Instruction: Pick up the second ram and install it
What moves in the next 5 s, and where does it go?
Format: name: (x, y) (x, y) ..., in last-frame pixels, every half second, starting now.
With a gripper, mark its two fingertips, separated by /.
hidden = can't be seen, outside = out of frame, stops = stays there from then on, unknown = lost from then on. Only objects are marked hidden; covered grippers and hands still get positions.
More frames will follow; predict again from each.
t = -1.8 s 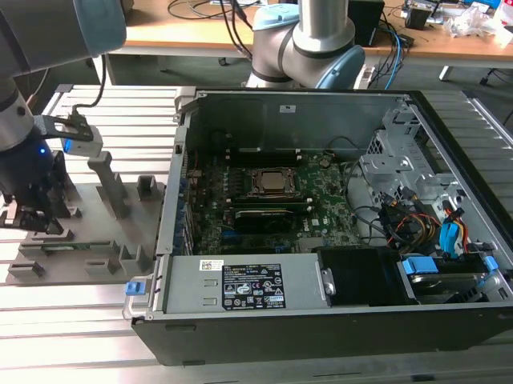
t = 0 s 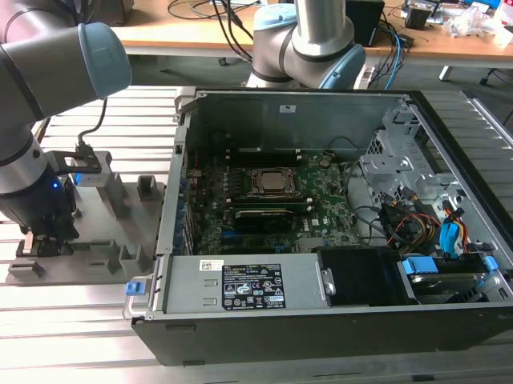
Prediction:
green RAM stick: (68, 247) (68, 247) (68, 246) (68, 245) (67, 245) (66, 243) (65, 242) (62, 239) (59, 236) (57, 232) (54, 228)
gripper: (72, 249)/(68, 263) (72, 249)/(68, 263) (71, 255)/(70, 257) (71, 255)/(70, 257) (71, 255)/(70, 257) (71, 255)/(70, 257) (69, 252)/(68, 254) (66, 249)/(66, 251) (65, 247)/(64, 249) (61, 242)/(61, 245) (58, 238)/(58, 240)

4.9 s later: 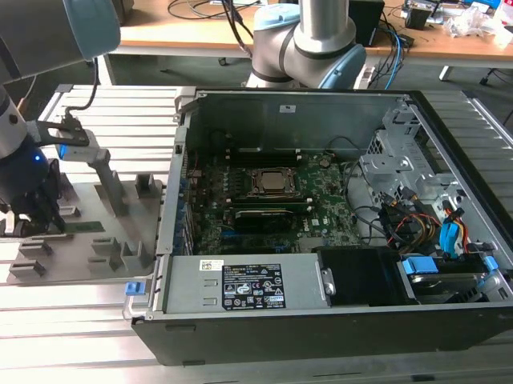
green RAM stick: (54, 229) (51, 224) (48, 220) (45, 215) (41, 210) (38, 205) (34, 200) (28, 192) (22, 184) (16, 175) (11, 168)
gripper: (59, 239)/(58, 241) (56, 234)/(55, 236) (54, 231)/(53, 233) (51, 226)/(50, 228) (47, 221)/(46, 223) (45, 217)/(44, 220) (42, 214)/(41, 216) (37, 206)/(36, 209) (30, 198)/(29, 200) (24, 189)/(23, 191) (19, 183)/(18, 185)

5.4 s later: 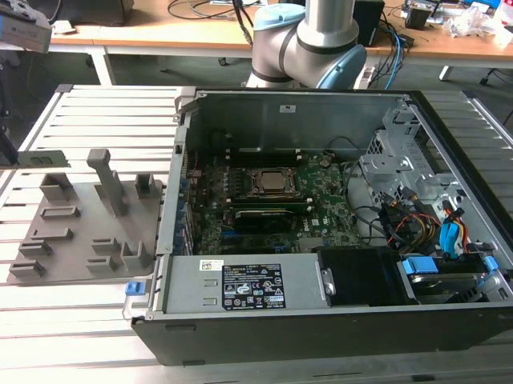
green RAM stick: (5, 160) (4, 152) (10, 151) (24, 151) (36, 151) (51, 151) (67, 151) (81, 151) (95, 151) (111, 151) (132, 151)
gripper: (14, 175)/(13, 178) (9, 168)/(8, 171) (19, 168)/(18, 170) (32, 168)/(31, 170) (45, 167)/(44, 170) (60, 167)/(59, 169) (74, 167)/(74, 169) (88, 166)/(88, 169) (103, 166)/(102, 168) (119, 165)/(118, 168) (135, 165)/(135, 167)

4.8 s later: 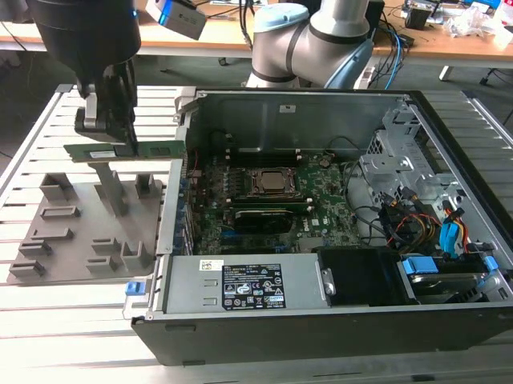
green RAM stick: (126, 151) (140, 151) (153, 151) (162, 151) (177, 151) (195, 151) (216, 151) (236, 151) (256, 152) (274, 151) (275, 145)
gripper: (129, 165)/(128, 167) (145, 165)/(145, 167) (156, 164)/(155, 167) (166, 164)/(166, 166) (180, 164)/(179, 166) (197, 163)/(197, 166) (218, 163)/(218, 165) (238, 162)/(239, 164) (257, 162)/(257, 164) (273, 161)/(274, 163) (274, 159)/(274, 161)

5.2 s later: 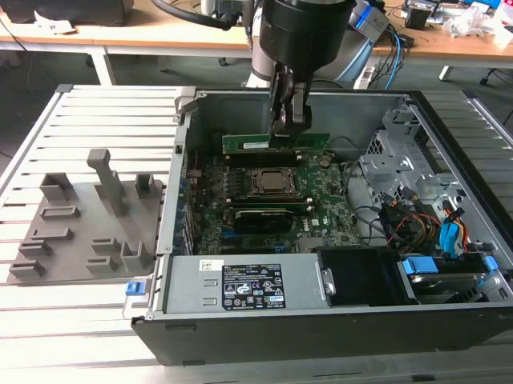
green RAM stick: (276, 143) (277, 139) (279, 142) (281, 146) (281, 149) (282, 150) (282, 151) (282, 152) (282, 154) (282, 156) (281, 160)
gripper: (273, 152)/(274, 154) (275, 147)/(275, 149) (277, 151)/(277, 153) (279, 155)/(279, 157) (280, 158)/(281, 160) (281, 160)/(281, 162) (281, 160)/(281, 162) (281, 160)/(281, 163) (281, 161)/(281, 163) (280, 163)/(281, 165) (280, 167)/(280, 169)

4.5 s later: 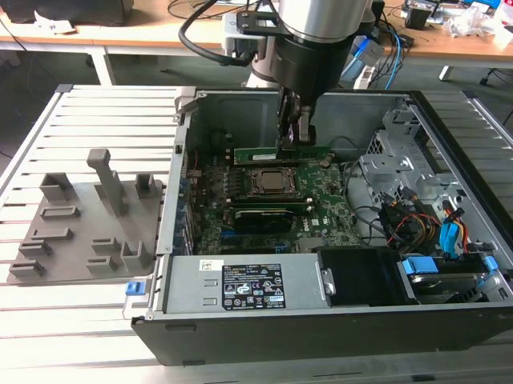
green RAM stick: (282, 156) (281, 160) (280, 164) (280, 166) (279, 169) (278, 171) (278, 171) (277, 168) stops
gripper: (280, 163)/(281, 165) (280, 167)/(280, 169) (279, 171)/(280, 173) (279, 173)/(279, 175) (279, 176)/(279, 178) (279, 178)/(279, 180) (278, 181)/(278, 183) (276, 175)/(277, 177) stops

